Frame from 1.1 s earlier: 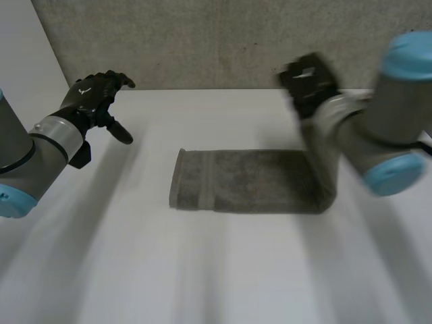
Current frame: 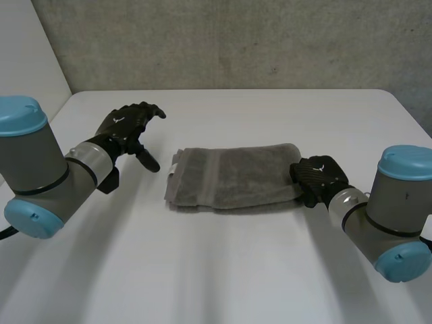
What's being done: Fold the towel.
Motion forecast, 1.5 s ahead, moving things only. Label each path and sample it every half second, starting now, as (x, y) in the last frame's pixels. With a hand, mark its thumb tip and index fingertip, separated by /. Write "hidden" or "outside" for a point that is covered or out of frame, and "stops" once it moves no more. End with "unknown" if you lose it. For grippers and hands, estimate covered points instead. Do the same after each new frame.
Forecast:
gray towel: (233, 178) (203, 176) (201, 178) (199, 180)
left robot hand: (157, 169)/(164, 117) (150, 149)/(156, 93) (161, 170)/(167, 118) (171, 190)/(177, 143)
right robot hand: (303, 198)/(294, 179) (184, 169)/(170, 154) (206, 181)/(193, 150) (229, 193)/(216, 146)

